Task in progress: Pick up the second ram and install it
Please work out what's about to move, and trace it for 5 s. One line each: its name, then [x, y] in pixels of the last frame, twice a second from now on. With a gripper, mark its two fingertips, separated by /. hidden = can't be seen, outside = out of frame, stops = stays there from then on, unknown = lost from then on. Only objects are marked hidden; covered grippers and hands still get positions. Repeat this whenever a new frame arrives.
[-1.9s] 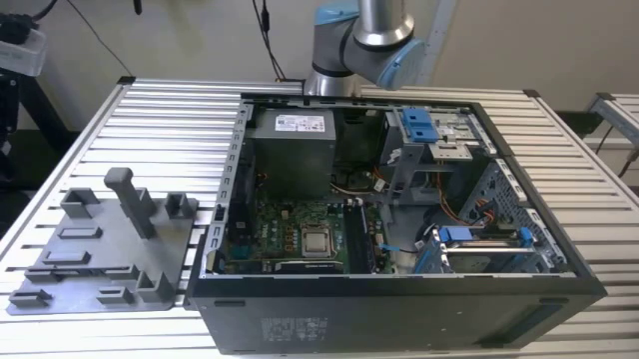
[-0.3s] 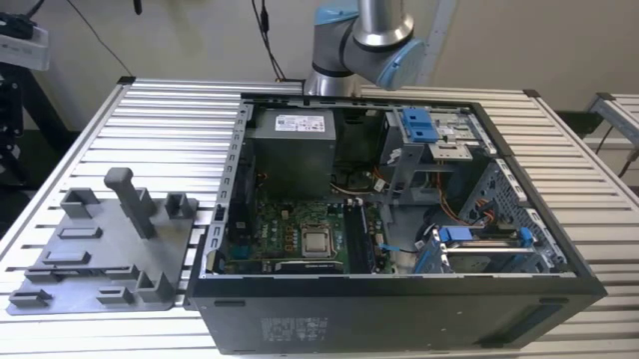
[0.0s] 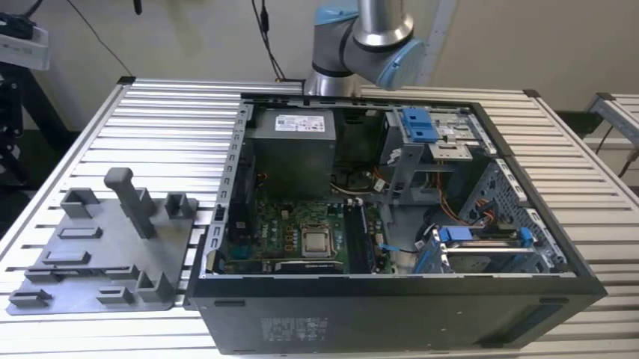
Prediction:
gripper: [15, 184]/[14, 184] [14, 185]/[14, 185] [14, 185]/[13, 186] [13, 185]/[13, 186] [13, 185]/[13, 186] [13, 185]/[13, 186] [15, 183]/[11, 188] [20, 175]/[5, 196] [21, 172]/[2, 198] [22, 173]/[3, 199] [25, 176]/[6, 202]

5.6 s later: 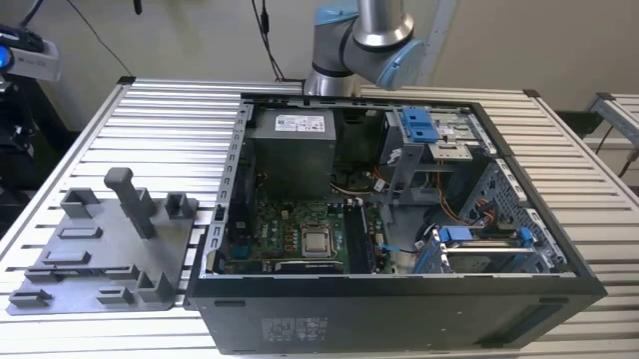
gripper: [29, 180]/[11, 206] [32, 183]/[14, 209] [34, 186]/[17, 212] [36, 188]/[19, 214] [36, 188]/[19, 214] [37, 189]/[20, 215] [39, 192]/[23, 218] [41, 195]/[25, 221] [42, 197]/[26, 222] stops

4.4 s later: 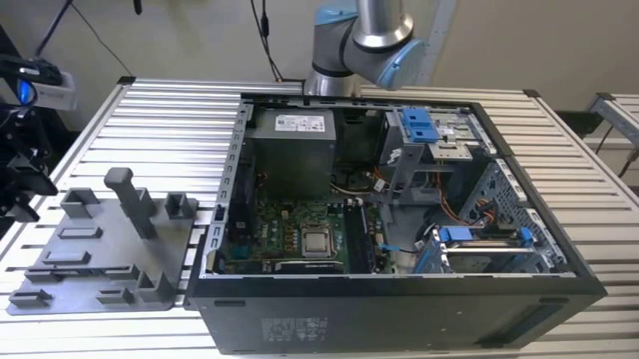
gripper: [43, 198]/[28, 224] [45, 199]/[29, 225] [47, 202]/[31, 227] [47, 206]/[32, 231] [48, 208]/[33, 234] [49, 211]/[34, 236] [50, 213]/[36, 239] [52, 215]/[37, 241] [53, 220]/[38, 246] [54, 223]/[40, 249] [56, 227]/[42, 253]

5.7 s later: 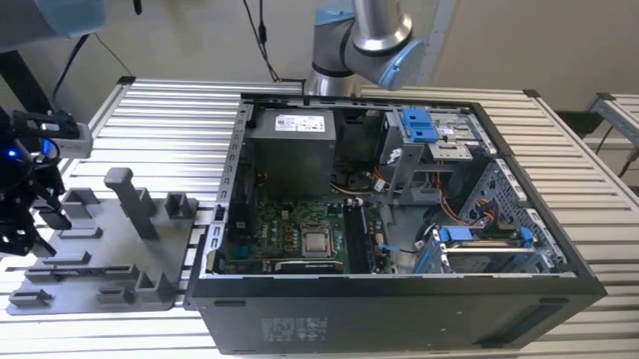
gripper: [59, 233]/[45, 259] [60, 238]/[47, 264] [62, 242]/[49, 269] [64, 247]/[51, 273] [65, 250]/[54, 276] [68, 253]/[56, 279] [69, 254]/[57, 280] [69, 255]/[58, 281] [71, 257]/[60, 283] [72, 259]/[61, 285] [74, 261]/[64, 287]

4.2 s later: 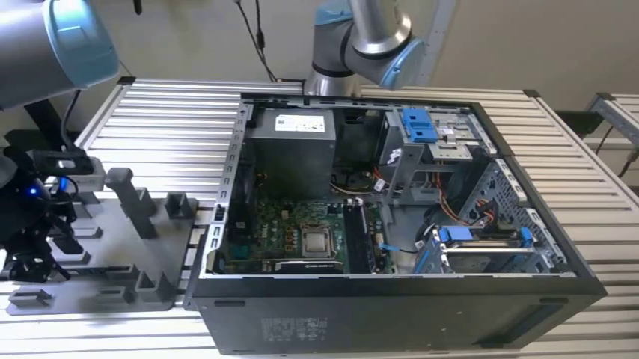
gripper: [71, 258]/[60, 284] [73, 260]/[62, 286] [75, 261]/[64, 287] [76, 262]/[66, 287] [77, 263]/[68, 288] [78, 263]/[68, 289] [78, 263]/[68, 289] [77, 268]/[70, 285] [76, 271]/[72, 282] stops

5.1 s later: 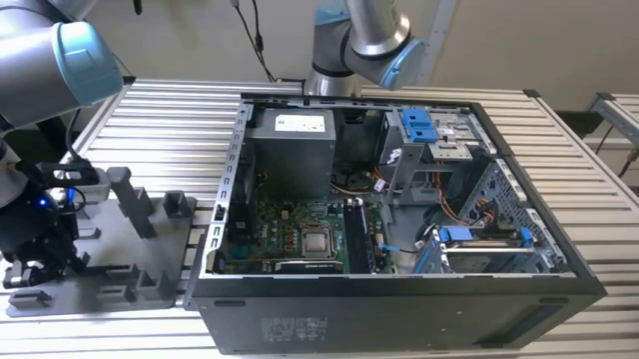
dark RAM stick: [81, 273] [81, 273] [81, 273] [80, 272] [78, 271] [76, 269] [75, 267] [74, 266] [73, 264] stops
gripper: [74, 275]/[73, 278] [74, 275]/[73, 277] [74, 275]/[73, 277] [73, 274]/[72, 277] [72, 273]/[71, 275] [70, 271]/[69, 273] [68, 269]/[68, 272] [67, 268]/[66, 271] [66, 267]/[65, 269] [64, 265]/[63, 268] [62, 263]/[61, 265]

